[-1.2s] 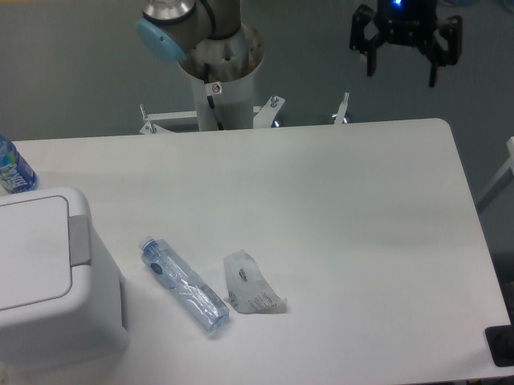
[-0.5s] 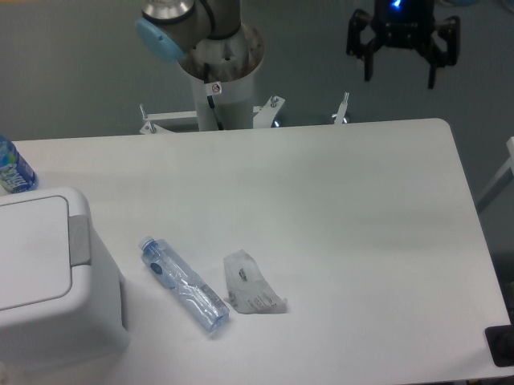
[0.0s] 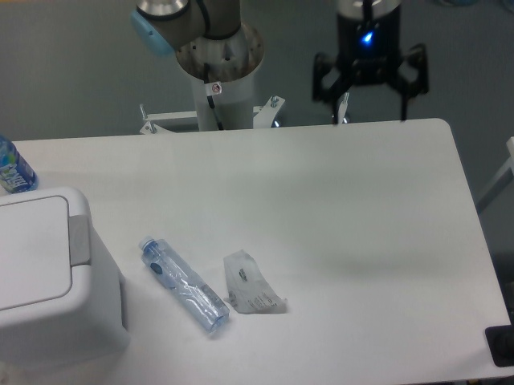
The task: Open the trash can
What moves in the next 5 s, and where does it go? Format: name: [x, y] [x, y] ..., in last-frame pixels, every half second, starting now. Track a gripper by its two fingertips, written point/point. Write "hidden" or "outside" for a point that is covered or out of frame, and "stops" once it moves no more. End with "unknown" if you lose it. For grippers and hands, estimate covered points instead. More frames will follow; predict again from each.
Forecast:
gripper: [391, 130]/[329, 133] [325, 191]/[263, 201] [251, 230]/[187, 242] [207, 239]/[140, 245] [163, 259]/[96, 262] [151, 259]/[84, 262] [148, 261]/[81, 264] [147, 262]/[81, 265] [148, 264]/[82, 267] [148, 262]/[77, 265] [303, 208]/[238, 229]

